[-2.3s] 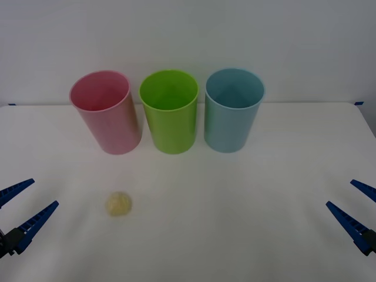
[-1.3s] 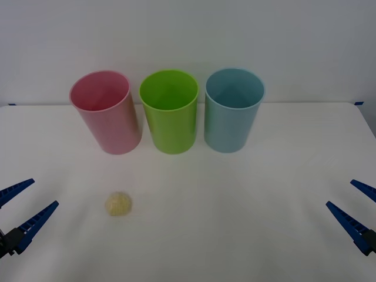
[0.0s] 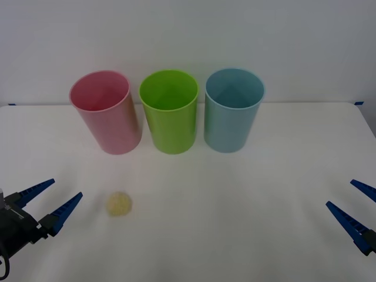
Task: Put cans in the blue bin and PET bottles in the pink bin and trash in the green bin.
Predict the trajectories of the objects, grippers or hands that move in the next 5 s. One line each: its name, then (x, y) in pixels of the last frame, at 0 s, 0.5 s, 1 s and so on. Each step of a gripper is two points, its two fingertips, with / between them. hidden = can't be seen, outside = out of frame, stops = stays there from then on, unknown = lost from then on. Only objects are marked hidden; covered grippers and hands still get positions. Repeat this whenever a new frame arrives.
robot's left gripper: (79, 195)/(54, 182) (82, 189)/(51, 180) (84, 201)/(51, 193) (99, 198)/(69, 189) (100, 197)/(69, 189) (105, 210)/(75, 197) (112, 212)/(83, 198) (119, 217)/(90, 203) (128, 214)/(100, 199) (132, 213)/(104, 198) (134, 210)/(107, 197)

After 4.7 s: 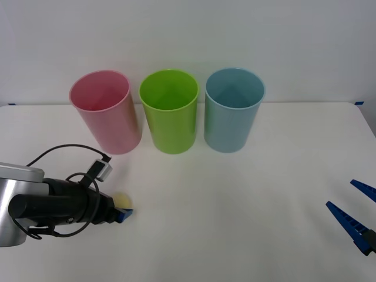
crumpled yellow paper ball: (119, 204) (119, 204) (119, 204) (119, 204) (117, 205) (112, 204) (104, 202) (96, 201) (87, 202) (72, 197) (65, 154)
robot's left gripper: (132, 211)/(104, 197) (135, 210)/(108, 197) (132, 210)/(108, 199) (129, 206)/(118, 201) (124, 205)/(122, 204) (121, 205)/(119, 203) (115, 201)/(113, 199) (106, 198)/(105, 197) (97, 198)/(96, 197) (83, 192)/(82, 191) (77, 148)/(75, 146)

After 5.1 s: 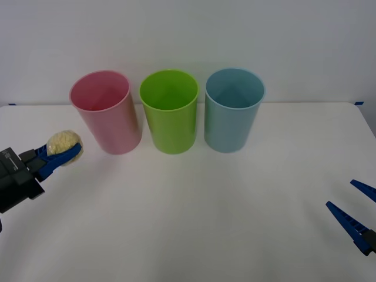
crumpled yellow paper ball: (65, 148) (97, 82) (115, 67) (132, 56) (146, 57) (155, 60) (159, 63) (163, 66) (170, 102) hidden hidden
robot's left gripper: (77, 137)/(75, 136) (106, 75)/(104, 75) (124, 53)/(122, 53) (142, 48)/(140, 48) (155, 51)/(153, 51) (167, 58)/(165, 58) (170, 65)/(168, 64) (171, 65)/(168, 65) (182, 66)/(158, 63) (183, 63)/(158, 62) (184, 42)/(158, 40)

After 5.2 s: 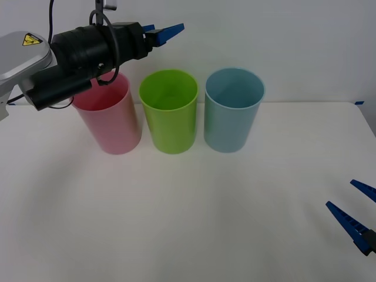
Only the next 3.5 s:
robot's left gripper: (182, 27)/(155, 27) (158, 14)/(134, 11) (114, 54)/(93, 43) (83, 118)/(61, 104) (78, 174)/(52, 160) (78, 205)/(51, 193) (73, 223)/(47, 212) (69, 231)/(45, 222)

